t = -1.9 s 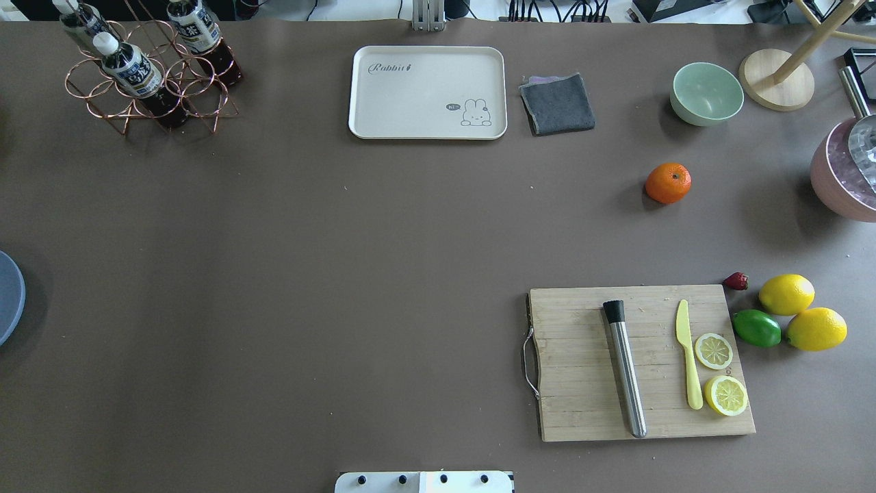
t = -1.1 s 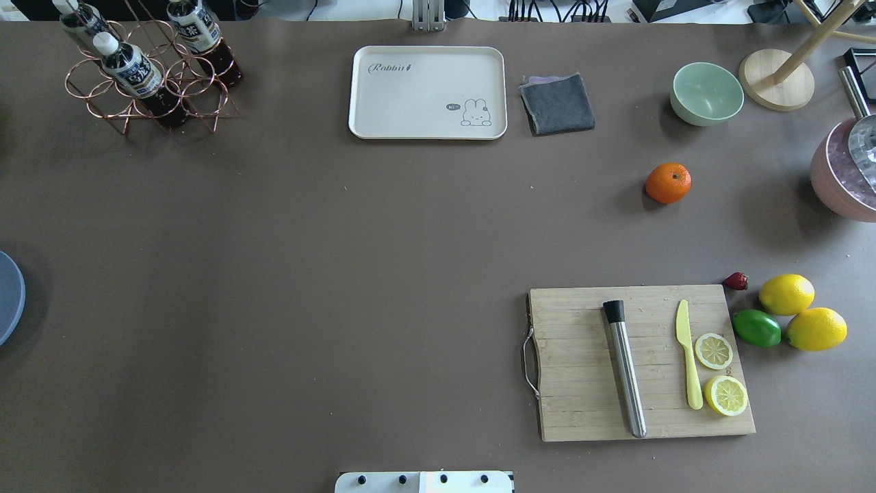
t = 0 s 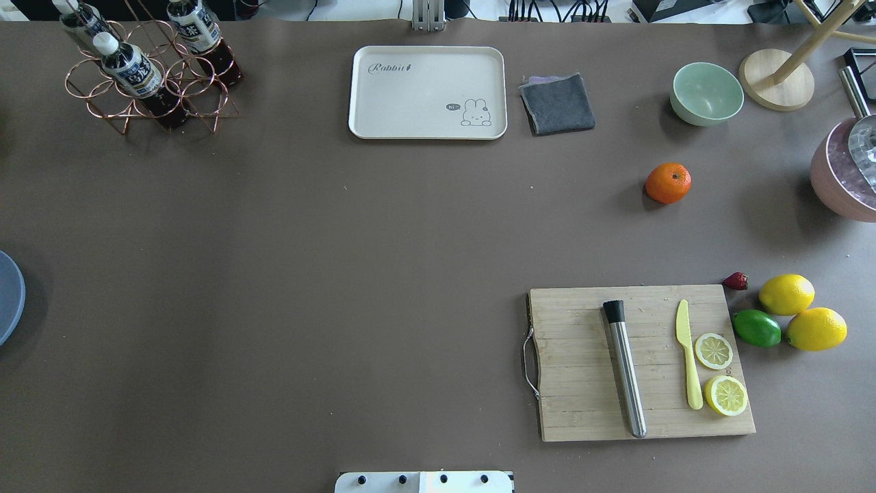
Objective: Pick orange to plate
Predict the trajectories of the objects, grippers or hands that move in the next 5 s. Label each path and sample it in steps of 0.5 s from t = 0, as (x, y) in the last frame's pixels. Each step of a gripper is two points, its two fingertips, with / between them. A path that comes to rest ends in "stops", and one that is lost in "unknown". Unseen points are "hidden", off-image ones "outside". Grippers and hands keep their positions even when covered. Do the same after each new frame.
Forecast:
blue plate: (0, 300) (0, 300) (0, 300) (0, 300) (0, 300) (0, 300) (0, 300) (0, 303) (0, 307) (61, 220) (214, 203)
robot's left gripper: outside outside outside outside outside outside outside outside outside (25, 214)/(27, 214) (251, 227)/(254, 226)
robot's right gripper: outside outside (842, 207)/outside (754, 211)/(805, 207) (741, 209)/(791, 204) (736, 205)/(785, 200) stops

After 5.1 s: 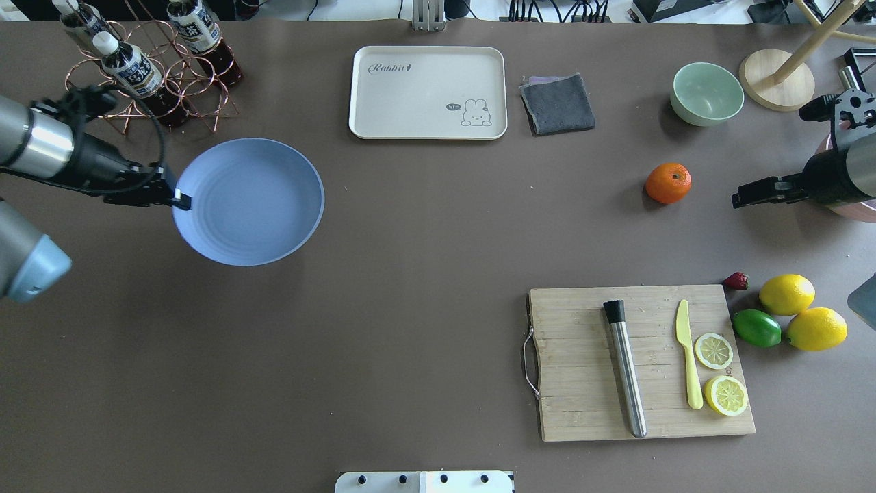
blue plate: (248, 201) (423, 225) (441, 232) stops
orange: (668, 182) (668, 182) (668, 182) (668, 182) (668, 182) (668, 182) (668, 182) (668, 182) (663, 179) (654, 172) (615, 165)
robot's left gripper: (292, 236)/(294, 235) (382, 244)/(384, 243) (370, 241)/(380, 239) (217, 197)/(255, 188) (21, 182)/(57, 183) outside outside stops
robot's right gripper: (735, 201)/(785, 197) (735, 202)/(785, 197) (733, 200)/(783, 196) (711, 175)/(763, 173) (678, 146)/(730, 144) (662, 141)/(712, 139) (655, 161)/(702, 158) (648, 177)/(695, 173) (645, 186)/(692, 181) (643, 185)/(680, 182) (578, 166)/(616, 169)

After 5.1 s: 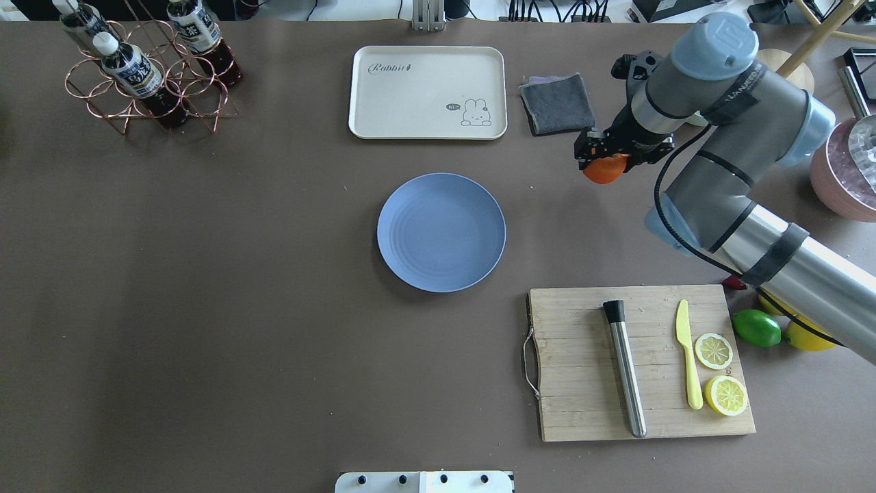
orange: (604, 163) (473, 205) (452, 218) (444, 228) stops
robot's right gripper: (551, 169)/(590, 174) (447, 204)/(486, 212) (430, 222)/(469, 230) (424, 226)/(466, 233) (440, 170)/(491, 178) (574, 114)/(627, 113) (752, 112)/(803, 103) outside outside outside outside

